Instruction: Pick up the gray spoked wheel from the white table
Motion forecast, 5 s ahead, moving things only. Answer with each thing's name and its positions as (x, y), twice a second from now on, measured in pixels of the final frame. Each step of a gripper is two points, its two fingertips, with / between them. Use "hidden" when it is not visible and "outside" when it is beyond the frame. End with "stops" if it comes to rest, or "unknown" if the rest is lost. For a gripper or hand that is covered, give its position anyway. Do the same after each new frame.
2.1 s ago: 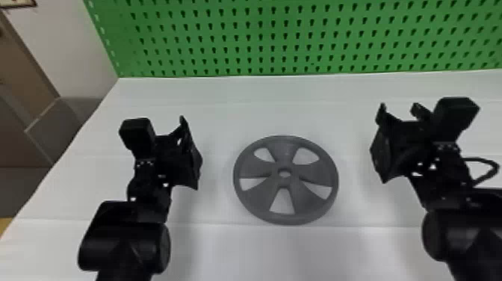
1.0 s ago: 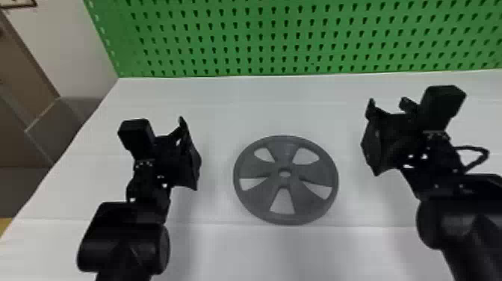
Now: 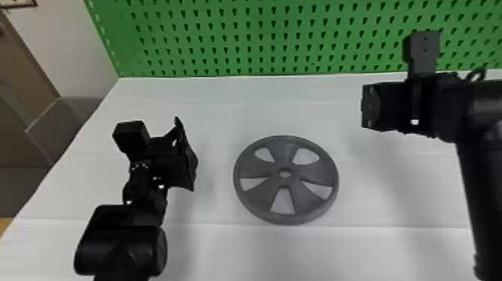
robot's left gripper: (149, 124)/(181, 121) (149, 124)/(181, 121) (148, 124)/(179, 120) (151, 120)/(183, 118) (160, 114)/(192, 113) stops
robot's right gripper: (366, 105)/(393, 104) (361, 122)/(387, 125) (359, 142)/(384, 142) (360, 153)/(386, 155) (366, 164)/(391, 165) (358, 169)/(385, 166) (356, 175)/(384, 176) (357, 175)/(385, 176) (357, 176)/(387, 176) (341, 173)/(371, 177) (336, 172)/(366, 180)

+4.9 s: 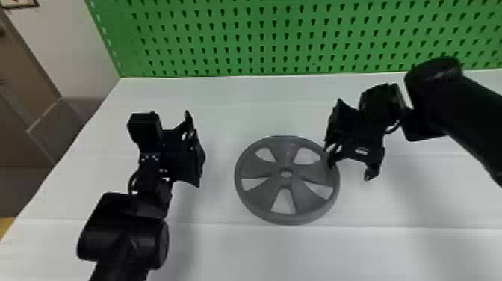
robot's left gripper: (161, 115)/(191, 115) (159, 116)/(188, 115) (155, 116)/(185, 116) (152, 117)/(182, 116) (150, 117)/(180, 116) (147, 117)/(178, 116) (146, 117)/(176, 116) (147, 116)/(177, 115) (148, 115)/(179, 114) stops
robot's right gripper: (336, 173)/(366, 180) (330, 171)/(360, 180) (323, 168)/(352, 178) (323, 170)/(353, 179) (315, 173)/(343, 184) (319, 177)/(347, 188) (318, 180)/(346, 192) (323, 186)/(352, 198) (323, 190)/(351, 202) stops

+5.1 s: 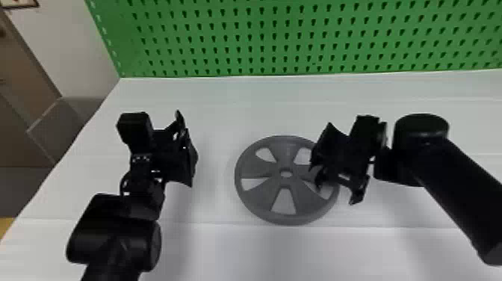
gray spoked wheel: (286, 178) (286, 178) (286, 178) (292, 176) (289, 178) (288, 179) (292, 165) (296, 151) (300, 135) (305, 108) (311, 93)
robot's right gripper: (323, 191)/(351, 203) (324, 192)/(348, 202) (330, 193)/(343, 199) (339, 192)/(343, 194) (337, 193)/(342, 194) (336, 194)/(341, 196) (335, 196)/(340, 197) (343, 178)/(347, 179) (348, 147)/(352, 148) (354, 115)/(359, 116) (358, 98)/(363, 98)

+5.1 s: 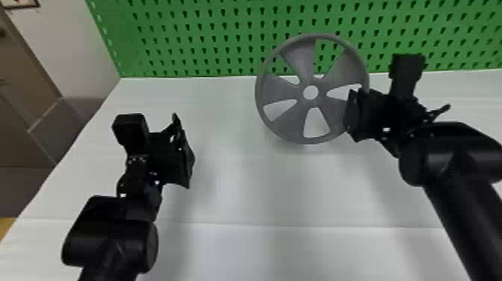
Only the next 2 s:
gray spoked wheel: (312, 89) (318, 88) (322, 91) stops
robot's left gripper: (149, 119)/(179, 118) (151, 117)/(181, 115) (157, 117)/(187, 115) stops
robot's right gripper: (361, 93)/(366, 94) (371, 88)/(376, 88) (376, 93)/(381, 93) stops

